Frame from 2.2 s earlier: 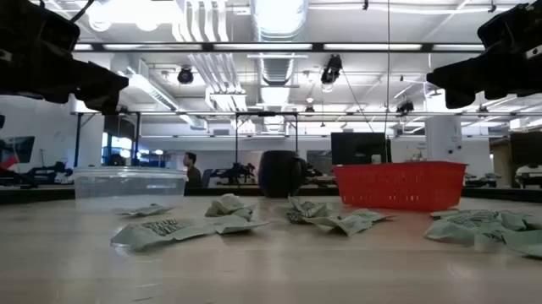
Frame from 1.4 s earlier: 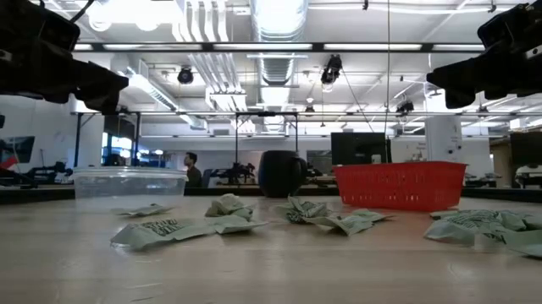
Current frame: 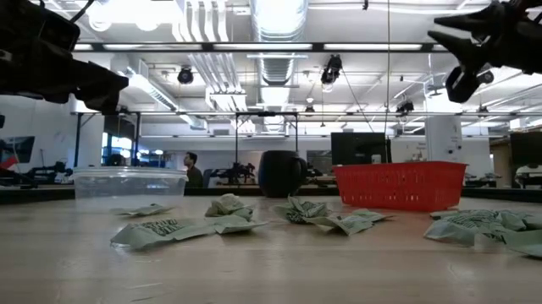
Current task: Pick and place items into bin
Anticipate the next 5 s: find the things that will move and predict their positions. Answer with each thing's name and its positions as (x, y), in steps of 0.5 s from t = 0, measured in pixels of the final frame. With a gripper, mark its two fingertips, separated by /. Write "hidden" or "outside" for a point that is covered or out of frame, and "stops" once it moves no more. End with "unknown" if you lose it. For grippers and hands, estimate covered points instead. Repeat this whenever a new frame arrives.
robot's left gripper: (124, 94)/(106, 88) (129, 34)/(112, 19) outside outside outside outside outside outside outside outside outside
robot's right gripper: (432, 22)/(427, 31) (424, 29)/(421, 36) (420, 34)/(418, 42) (419, 36)/(416, 44) (430, 7)/(426, 16) outside outside outside outside outside outside

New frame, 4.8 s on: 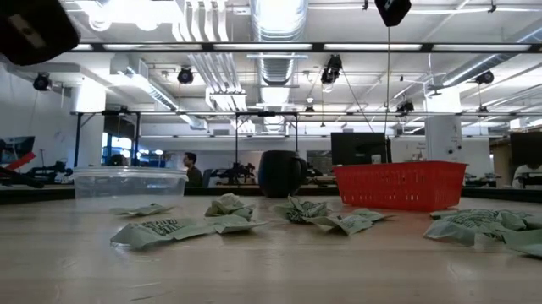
pale green printed packet: hidden hidden hidden hidden hidden hidden hidden hidden (91, 78) (122, 117) (135, 141)
robot's left gripper: outside outside outside outside outside outside outside outside (112, 85)/(112, 85) (133, 129)/(133, 130) (150, 133)/(148, 135)
robot's right gripper: outside outside outside outside outside outside outside outside outside outside (355, 1)/(352, 8)

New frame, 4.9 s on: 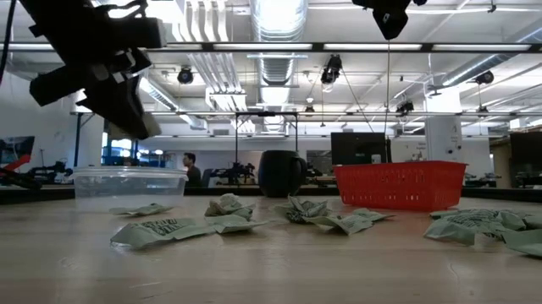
pale green printed packet: (135, 127) (135, 200) stops
pale green printed packet: (530, 242) (530, 242) (530, 242) (530, 242) (530, 242) (530, 242) (532, 242) hidden hidden (445, 80) (418, 103)
robot's left gripper: (147, 133)/(147, 134) (148, 132)/(144, 138) (153, 119)/(150, 123) (151, 121)/(148, 125) (151, 121)/(149, 125) (151, 121)/(148, 125) (151, 122)/(148, 126) (151, 122)/(148, 126) (151, 122)/(148, 125) (153, 120)/(150, 125) (158, 117)/(156, 121)
robot's right gripper: outside/(352, 2) (368, 1)/(364, 10) outside outside outside outside outside outside outside (484, 101)/(484, 101) (430, 112)/(430, 112)

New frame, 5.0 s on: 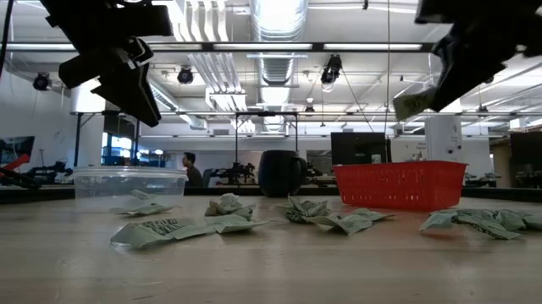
pale green printed packet: (418, 103) (389, 137) hidden hidden hidden hidden hidden hidden hidden hidden hidden
robot's left gripper: (158, 117)/(156, 121) (163, 115)/(161, 119) (163, 115)/(162, 118) (153, 108)/(147, 106) (134, 61)/(121, 43) (181, 133)/(178, 116) (153, 182)/(162, 173) (157, 194)/(169, 184) (152, 216)/(164, 209) (161, 234)/(174, 228) (145, 241)/(157, 240)
robot's right gripper: (430, 112)/(430, 112) (406, 139)/(406, 139) (399, 138)/(398, 135) (394, 96)/(391, 97) (403, 88)/(400, 89) (414, 82)/(408, 84) (426, 81)/(417, 83) (426, 85)/(418, 86) stops

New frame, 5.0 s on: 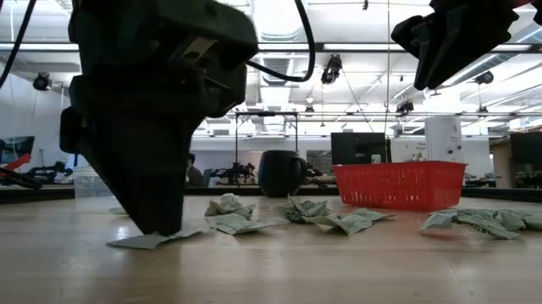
pale green printed packet: (153, 237) (117, 231) (117, 236) (117, 233) (117, 233) (118, 233) (118, 233) (119, 233) (119, 233) (119, 233) (115, 229)
robot's left gripper: (145, 241)/(157, 240) (123, 223)/(132, 226) (123, 223)/(135, 222) (129, 206)/(155, 200) (120, 218)/(145, 220) (126, 234)/(156, 234) (121, 239)/(144, 241) (126, 239)/(146, 242) (128, 239)/(149, 241) (127, 239)/(141, 241) (129, 234)/(135, 235)

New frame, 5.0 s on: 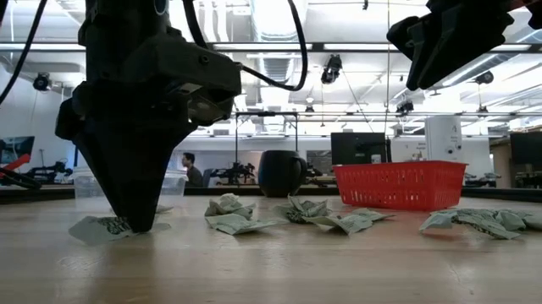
pale green printed packet: (115, 229) (125, 231) (125, 231) (125, 231) (125, 231) (125, 231) (123, 231) (118, 228) (122, 218) (163, 152) (184, 83)
robot's left gripper: (129, 234)/(135, 235) (153, 183)/(158, 182) (210, 161)/(215, 156) (219, 152)/(222, 148) (170, 174)/(175, 169) (137, 216)/(135, 221) (114, 237)/(103, 252) (102, 241)/(94, 250) (111, 234)/(110, 236) (162, 163)/(162, 163) (189, 72)/(190, 71)
robot's right gripper: (419, 88)/(411, 89) (415, 85)/(408, 86) (406, 76)/(399, 77) (407, 77)/(400, 79) (408, 80)/(401, 82) (415, 99)/(408, 100) (415, 101)/(408, 102) (414, 101)/(408, 102) (410, 97)/(404, 98) (408, 94)/(401, 96) (395, 85)/(389, 87)

